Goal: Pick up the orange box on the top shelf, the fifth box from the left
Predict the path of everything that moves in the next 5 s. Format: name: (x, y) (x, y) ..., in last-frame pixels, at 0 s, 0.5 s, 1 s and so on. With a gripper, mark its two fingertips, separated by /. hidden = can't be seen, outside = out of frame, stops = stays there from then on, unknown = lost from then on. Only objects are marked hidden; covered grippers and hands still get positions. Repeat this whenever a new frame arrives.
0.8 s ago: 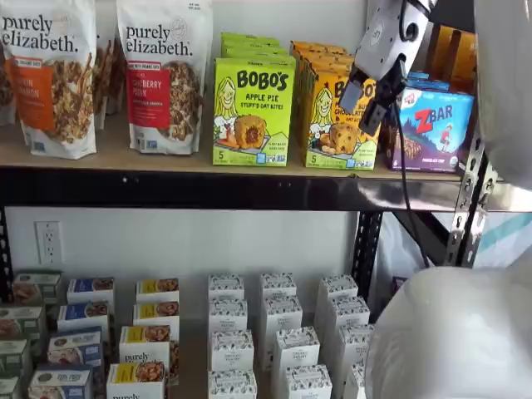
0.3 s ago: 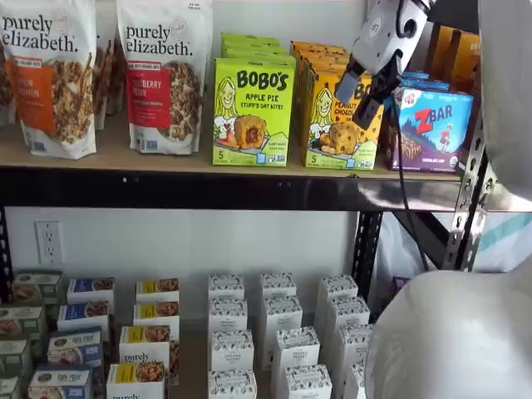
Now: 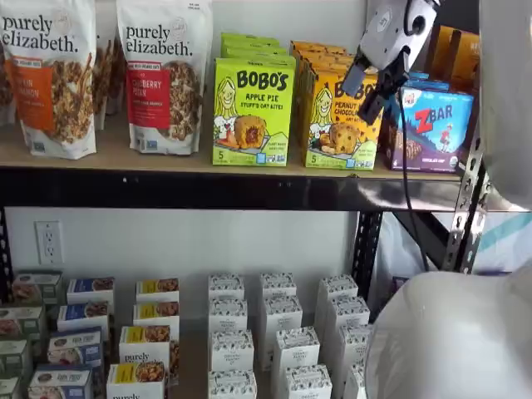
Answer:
robot gripper: (348, 92)/(366, 121) (355, 66)/(366, 101) (361, 49)/(372, 85) (360, 43)/(373, 74) (355, 38)/(371, 62) (351, 20)/(364, 48) (352, 12)/(363, 44) (354, 22)/(368, 53) (356, 42)/(371, 69) (357, 61)/(372, 86) (356, 72)/(372, 100)

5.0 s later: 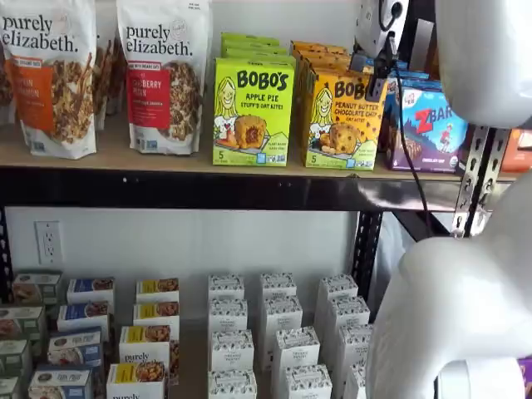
orange Bobo's peanut butter chocolate chip box: (345, 121) (345, 121) (345, 121) (345, 121) (345, 120) (346, 120) (346, 119) (346, 119) (347, 115) (349, 106) (355, 100)
robot gripper: (356, 72)/(372, 100) (357, 81)/(374, 111) (357, 84)/(374, 113) (355, 86)/(371, 115) (355, 88)/(369, 115) (355, 90)/(368, 115) (356, 94)/(365, 115) (357, 98)/(362, 114) (359, 94)/(364, 109) (363, 85)/(368, 100) (371, 82)/(376, 97)

